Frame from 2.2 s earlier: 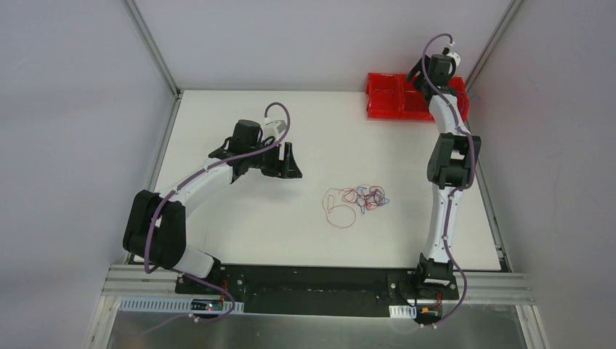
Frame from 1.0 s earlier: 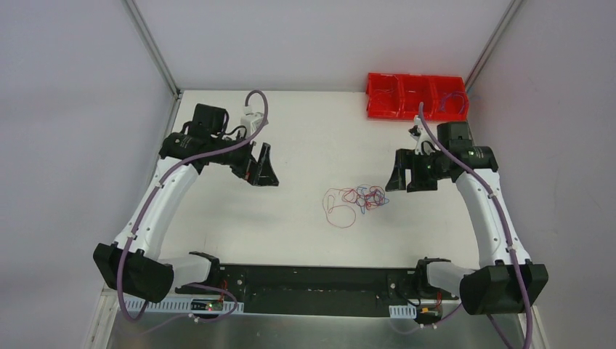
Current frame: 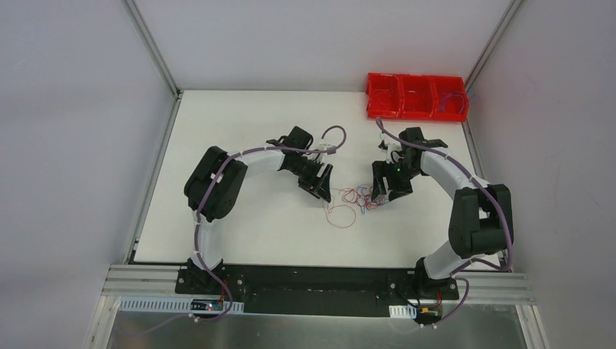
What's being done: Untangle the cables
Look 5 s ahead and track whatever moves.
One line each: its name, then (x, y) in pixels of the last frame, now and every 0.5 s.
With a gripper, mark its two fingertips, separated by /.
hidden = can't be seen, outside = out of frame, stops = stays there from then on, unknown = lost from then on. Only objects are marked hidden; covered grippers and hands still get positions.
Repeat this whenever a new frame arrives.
thin pink cable: (345, 206) (345, 203) (339, 173) (319, 116) (319, 119) (322, 138) (325, 170) (327, 193) (326, 198) (324, 195) (322, 188)
robot's left gripper: (321, 196)/(330, 200) (333, 197)/(336, 199) (324, 155)/(325, 155) (287, 76)/(287, 77) (275, 36)/(276, 36) (289, 66)/(290, 67) (297, 155)/(298, 155) (310, 171)/(311, 171) (313, 174)/(314, 174) (308, 172)/(308, 171) (310, 161)/(310, 161)
robot's right gripper: (372, 199)/(388, 199) (370, 200)/(384, 199) (375, 203)/(386, 201) (382, 204)/(389, 203) (390, 207)/(397, 206) (380, 176)/(397, 172) (366, 172)/(382, 168) (338, 190)/(353, 184) (315, 192)/(330, 182) (317, 187)/(317, 187) (319, 171)/(320, 170)

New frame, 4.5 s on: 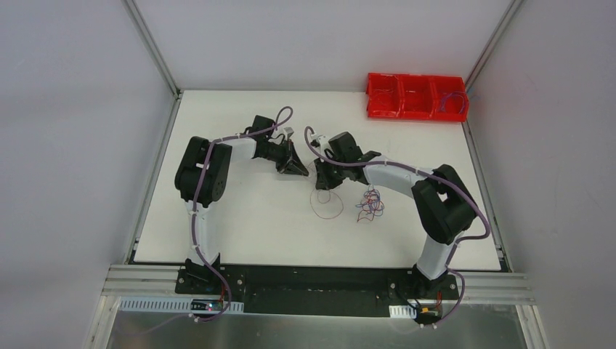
thin pink cable: (324, 196) (322, 188) (323, 181) (333, 163) (375, 82) (394, 56) (395, 72) (386, 90) (383, 96) stops
robot's left gripper: (309, 172)/(309, 172) (310, 163)/(310, 162) (312, 155)/(312, 154) (306, 153)/(306, 151) (277, 145)/(287, 134) (274, 151)/(286, 141) (269, 153)/(282, 142) (269, 154)/(281, 143) (268, 156)/(281, 145) (276, 156)/(289, 151) (289, 168)/(302, 167)
robot's right gripper: (316, 187)/(317, 187) (319, 173)/(319, 173) (312, 172)/(323, 168) (314, 168)/(314, 168) (359, 95)/(359, 95) (404, 38)/(404, 38) (396, 58)/(396, 58) (383, 76)/(384, 77) (376, 76)/(387, 81) (375, 104)/(394, 106) (367, 209)/(384, 206)

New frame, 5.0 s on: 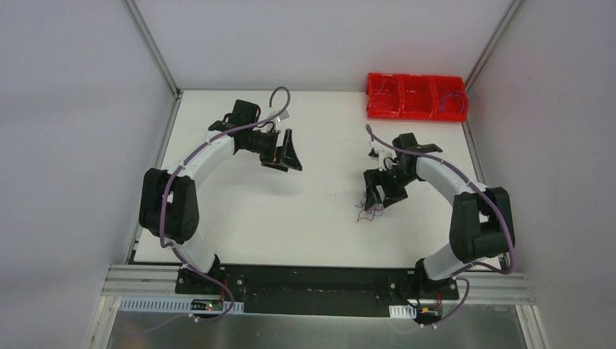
thin blue cable: (372, 201) (357, 201) (345, 187) (345, 184) (346, 184) (350, 183) (269, 186) (297, 179) (318, 181) (318, 175) (319, 174)
thin red cable: (370, 205) (352, 204) (344, 199) (343, 197) (343, 197) (337, 197) (277, 182) (303, 179) (316, 183) (314, 176) (317, 171)
robot's left gripper: (289, 168)/(302, 168) (286, 168)/(299, 169) (320, 175)/(328, 176) (335, 189)/(340, 189) (335, 192)/(342, 192) (321, 189)/(321, 189) (240, 184)/(241, 184) (289, 172)/(290, 172) (308, 159)/(308, 159) (312, 155)/(312, 155) (313, 153)/(313, 152)
robot's right gripper: (366, 209)/(383, 205) (364, 196)/(364, 196) (351, 181)/(351, 181) (349, 178)/(349, 178) (349, 178)/(349, 178) (364, 173)/(364, 173) (422, 180)/(422, 180) (379, 179)/(395, 178) (337, 179)/(351, 169) (323, 171)/(339, 167) (324, 164)/(338, 159)

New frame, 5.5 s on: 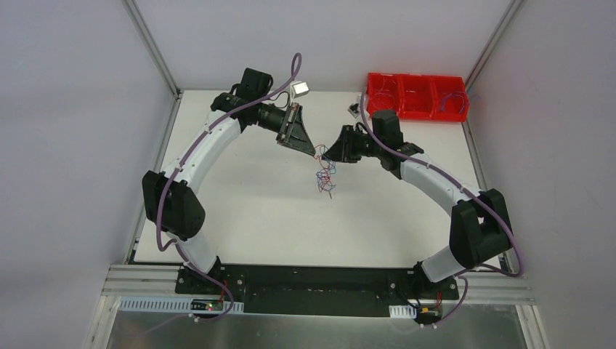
thin blue cable: (326, 174) (345, 178) (363, 198) (367, 201) (368, 201) (380, 196) (410, 170) (429, 118) (449, 93) (449, 101) (449, 104)
thin red cable: (324, 171) (331, 173) (343, 191) (346, 190) (346, 191) (328, 186) (282, 177) (270, 177) (287, 177) (288, 176) (304, 173)
robot's left gripper: (317, 150)/(317, 150) (305, 120)/(305, 120) (250, 45)/(250, 45) (284, 142)/(296, 138) (325, 191)/(340, 196) (345, 184)/(347, 185) (258, 168)/(258, 167) (275, 174)/(275, 174) (288, 173)/(288, 173) (288, 174)/(289, 174) (304, 162)/(304, 162)
robot's right gripper: (322, 157)/(324, 157) (352, 173)/(352, 173) (371, 196)/(371, 196) (372, 190)/(372, 190) (372, 191)/(372, 191) (380, 193)/(380, 193) (420, 168)/(420, 168) (444, 108)/(444, 108) (475, 69)/(475, 69) (475, 66)/(477, 67) (452, 61)/(472, 72)

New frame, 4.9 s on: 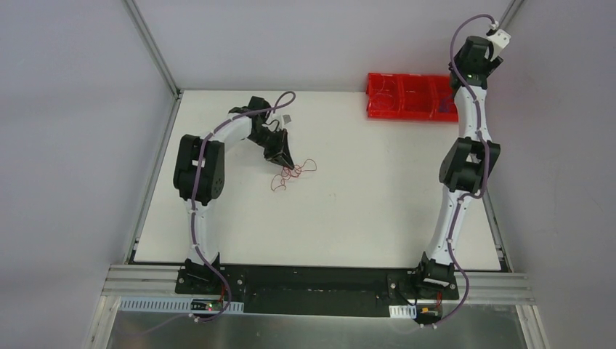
thin red cable: (293, 174) (337, 173) (336, 192) (336, 193) (335, 191) (361, 140) (397, 86) (422, 54) (425, 64) (425, 76) (419, 86)
robot's left gripper: (294, 168)/(295, 168) (336, 164)/(337, 164) (327, 185)/(340, 181) (262, 169)/(278, 163) (253, 176)/(272, 172) (255, 166)/(273, 162) (256, 159)/(274, 155) (256, 155)/(274, 151) (257, 157)/(275, 153) stops
robot's right gripper: (464, 60)/(480, 72) (403, 89)/(424, 91) (362, 170)/(380, 170) (327, 191)/(341, 183) (327, 194)/(334, 190) (358, 139)/(358, 139) (418, 55)/(418, 55) (425, 52)/(425, 52) (432, 61)/(432, 61) (424, 80)/(424, 80) (428, 73)/(423, 93)

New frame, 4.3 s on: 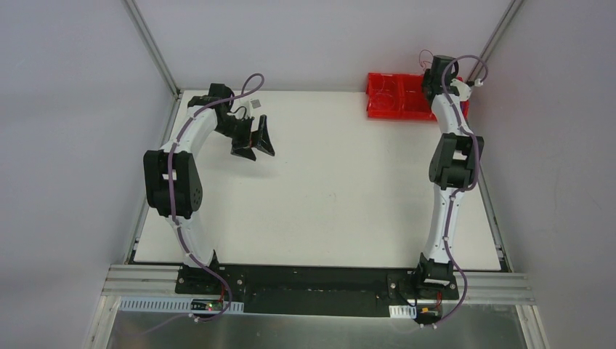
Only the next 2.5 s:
thin red cable: (426, 72) (421, 82) (416, 92) stops
robot's left gripper: (256, 158)/(275, 154) (256, 161)/(274, 157) (256, 159)/(274, 155) (242, 108)/(263, 108) (228, 137)/(252, 136) (220, 165)/(246, 165)
robot's right gripper: (428, 74)/(428, 75) (427, 79)/(424, 90) (426, 64)/(426, 89) (407, 55)/(423, 72) (389, 132)/(413, 136) (391, 183)/(415, 184)

